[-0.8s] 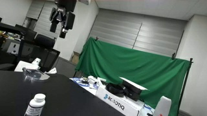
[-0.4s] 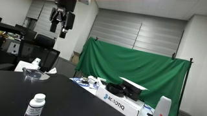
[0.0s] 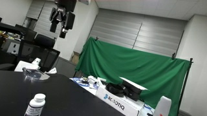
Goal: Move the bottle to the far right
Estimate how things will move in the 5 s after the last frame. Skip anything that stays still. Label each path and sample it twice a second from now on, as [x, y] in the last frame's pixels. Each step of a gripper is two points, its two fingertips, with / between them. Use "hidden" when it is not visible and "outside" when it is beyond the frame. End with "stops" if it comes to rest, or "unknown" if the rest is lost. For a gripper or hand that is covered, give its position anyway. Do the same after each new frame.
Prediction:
white pill bottle: [35, 109] [35, 109] [35, 109] [35, 109] [35, 109] [35, 109] [35, 109] [45, 104] [61, 96] [78, 89] [98, 94]
black two-finger gripper: [52, 32]/[62, 38] [53, 36]/[63, 43] [55, 53]/[65, 61] [53, 66]/[62, 74] [47, 76]/[56, 87] [40, 84]/[48, 96] [36, 91]/[42, 102] [44, 91]/[50, 100] [60, 86]/[66, 92] [77, 81]/[82, 85] [97, 86]/[103, 91]

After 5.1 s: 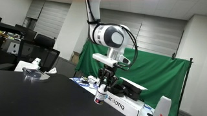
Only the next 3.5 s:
white pill bottle: [101, 95] [108, 98] [115, 102] [125, 108] [134, 113] hidden hidden hidden
black two-finger gripper: [99, 87]/[105, 92] [106, 90]/[112, 95] [113, 95]/[120, 99] [122, 101]/[129, 105] [131, 107]/[139, 111] [130, 114]/[138, 115] [129, 115]/[143, 115] [128, 100]/[144, 106]

